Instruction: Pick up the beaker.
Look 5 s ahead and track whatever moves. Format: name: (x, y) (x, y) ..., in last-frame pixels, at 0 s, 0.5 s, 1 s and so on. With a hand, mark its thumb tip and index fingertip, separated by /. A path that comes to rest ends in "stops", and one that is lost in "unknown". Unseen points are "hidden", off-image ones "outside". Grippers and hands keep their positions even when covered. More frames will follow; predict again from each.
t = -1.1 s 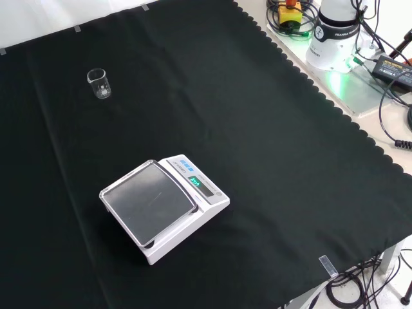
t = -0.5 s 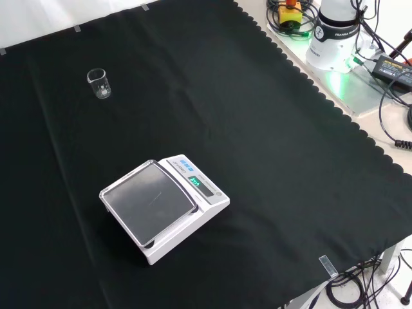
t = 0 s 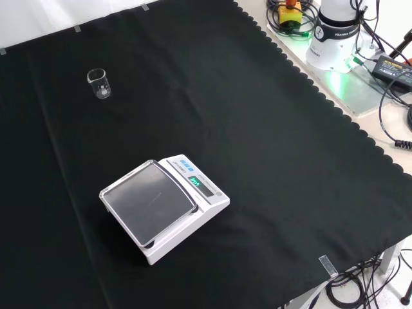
white five-fingered robot hand: outside outside outside outside (96, 30)/(55, 14) (97, 57)/(54, 42) (98, 71)/(58, 58) (102, 77)/(63, 64) (105, 79)/(68, 68) (106, 83)/(70, 73) (107, 88)/(75, 79)

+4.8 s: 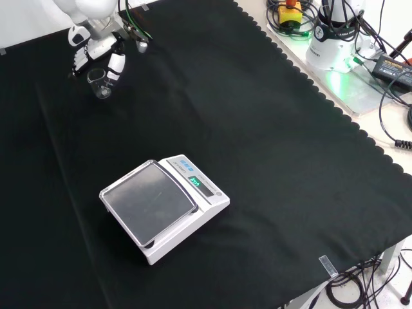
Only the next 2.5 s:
small clear glass beaker: (99, 84) (100, 83) (105, 82) (105, 71) (102, 30) (140, 10)
white five-fingered robot hand: (107, 88)/(71, 78) (108, 88)/(80, 80) (110, 88)/(90, 80) (109, 80)/(91, 69) (105, 38)/(86, 24) (147, 14)/(122, 5)

